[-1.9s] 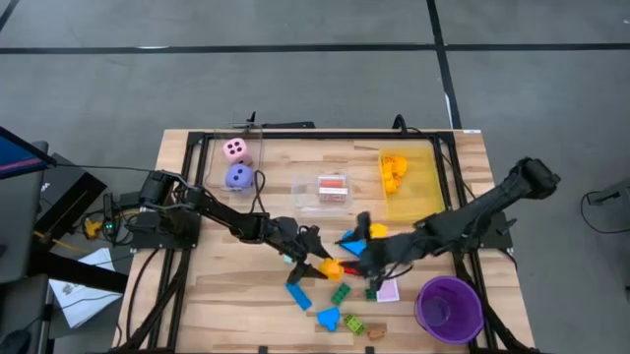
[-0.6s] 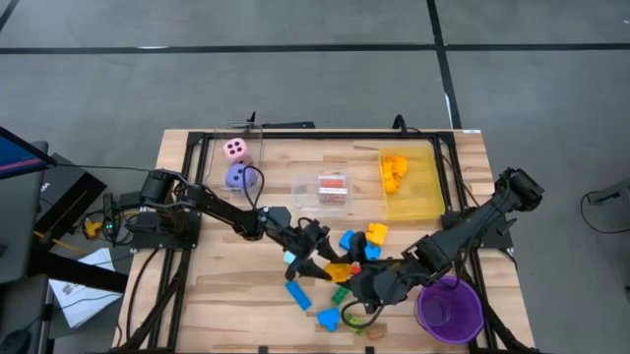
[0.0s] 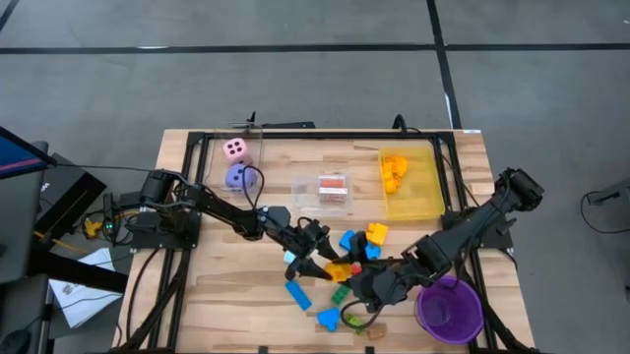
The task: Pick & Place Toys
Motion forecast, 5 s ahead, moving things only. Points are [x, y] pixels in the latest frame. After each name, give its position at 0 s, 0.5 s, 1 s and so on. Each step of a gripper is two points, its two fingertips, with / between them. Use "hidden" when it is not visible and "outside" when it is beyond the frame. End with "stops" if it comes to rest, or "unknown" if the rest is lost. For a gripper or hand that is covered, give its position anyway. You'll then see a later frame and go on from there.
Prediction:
yellow rounded block: [338, 271] [339, 269] hidden hidden hidden hidden [413, 184] stops
robot's left gripper: [341, 265]/[332, 279] [342, 264]/[330, 280] [333, 238]/[325, 260] [324, 212]/[323, 234] stops
robot's right gripper: [337, 279]/[333, 261] [337, 274]/[335, 265] [369, 249]/[369, 240] [399, 190]/[405, 183] [409, 176]/[417, 172] [410, 175]/[418, 172] [409, 173]/[419, 169] [406, 172]/[416, 168] [404, 170]/[417, 165] [394, 174]/[405, 166] [391, 201]/[396, 188]

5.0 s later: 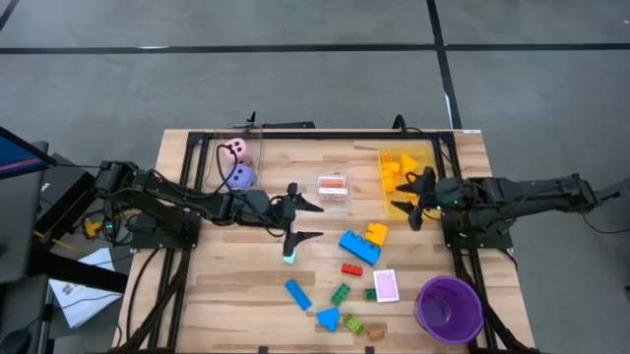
yellow two-stud block: [376, 233] [376, 233] [376, 233] [376, 233] [376, 233] [376, 233] hidden hidden hidden [371, 255] hidden
large blue block: [359, 247] [359, 247] [359, 247] [359, 247] [359, 247] [359, 247] [356, 253] [353, 258] stops
robot's right gripper: [391, 201]/[396, 188] [389, 206]/[392, 192] [388, 206]/[392, 191] [386, 233]/[383, 217] [386, 236]/[380, 222] [389, 237]/[381, 224] [386, 260]/[378, 246] [376, 258]/[369, 243] [379, 259]/[372, 237] [384, 265]/[368, 244] [386, 263]/[370, 243]

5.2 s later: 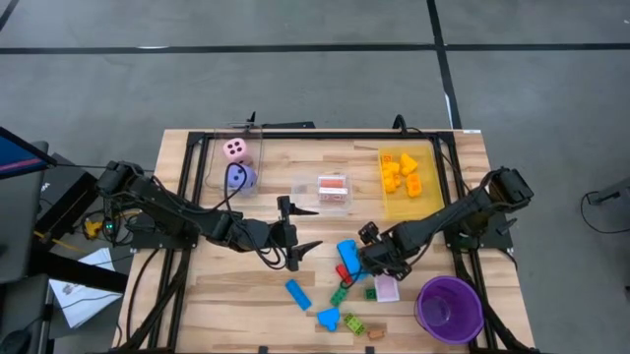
yellow two-stud block: hidden hidden hidden [378, 255] [379, 255] [382, 255] [387, 251] [398, 215] [404, 168] [405, 159] [405, 161]
robot's right gripper: [384, 263]/[368, 243] [386, 262]/[371, 242] [384, 265]/[368, 245] [382, 263]/[368, 243] [382, 261]/[371, 246] [388, 259]/[379, 243] [395, 255]/[387, 237] [403, 227]/[399, 208] [407, 166]/[419, 152] [403, 162]/[419, 155] [401, 164]/[417, 157]

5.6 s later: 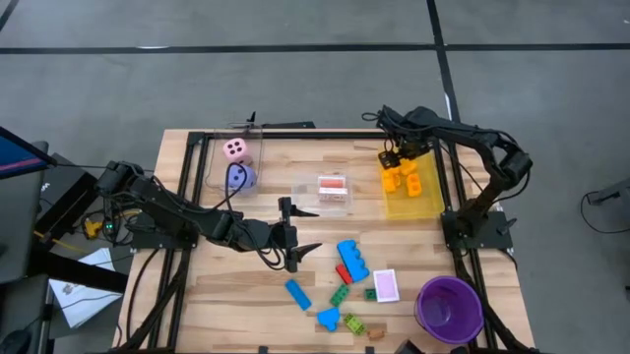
robot's left gripper: [320, 216]/[322, 243] [320, 216]/[322, 243] [320, 216]/[322, 243] [320, 216]/[322, 243] [320, 216]/[322, 243] [319, 216]/[321, 243] [318, 219]/[320, 246] [318, 219]/[320, 246] [322, 208]/[325, 235] [292, 165]/[306, 191] [287, 156]/[301, 181]
robot's right gripper: [399, 163]/[414, 157] [399, 164]/[416, 155] [399, 161]/[417, 152] [391, 169]/[405, 153] [394, 212]/[397, 189] [384, 240]/[388, 216] [392, 244]/[402, 225] [387, 264]/[402, 247] [379, 280]/[396, 265] [375, 277]/[396, 270] [376, 279]/[398, 277]

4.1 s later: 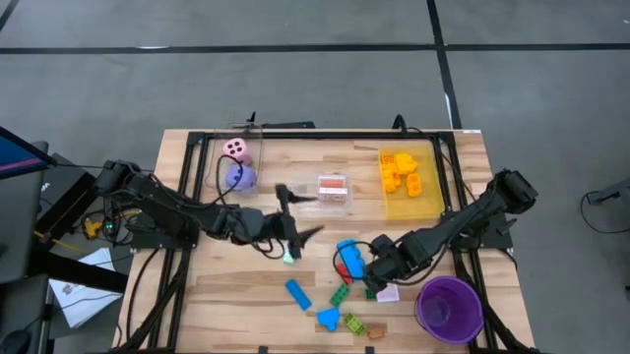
robot's left gripper: [320, 198]/[325, 225] [288, 161]/[302, 187] [288, 157]/[302, 182] [291, 161]/[304, 187] stops
robot's right gripper: [378, 280]/[396, 267] [376, 277]/[398, 272] [376, 279]/[398, 277] [377, 280]/[399, 278] [374, 282]/[396, 280] [372, 284]/[394, 281] stops

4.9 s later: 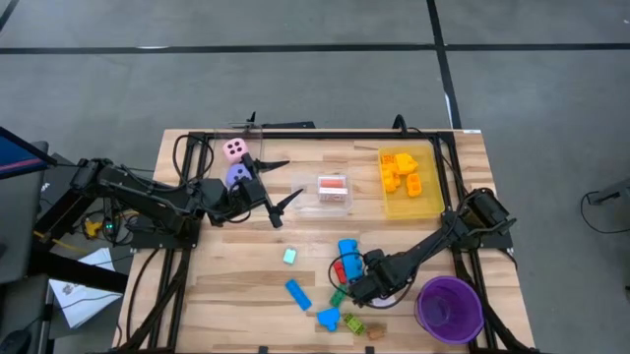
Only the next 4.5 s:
pink card box: [382, 289] [381, 286] [373, 267] [364, 227] [349, 193] [336, 190] [327, 186] [324, 184] [321, 183] [316, 180]
robot's left gripper: [291, 162]/[304, 188] [291, 162]/[304, 188] [292, 164]/[304, 190] [305, 197]/[309, 226] [312, 201]/[317, 231] [319, 185]/[327, 213] [319, 179]/[328, 206] [320, 178]/[325, 194] [322, 185]/[323, 189] [310, 177]/[312, 181]
robot's right gripper: [369, 286]/[389, 281] [369, 286]/[388, 280] [362, 270]/[382, 263] [349, 231]/[366, 217] [339, 193]/[360, 182] [321, 198]/[342, 182] [311, 198]/[330, 181] [311, 196]/[330, 179] [312, 202]/[331, 183] [343, 232]/[365, 211]

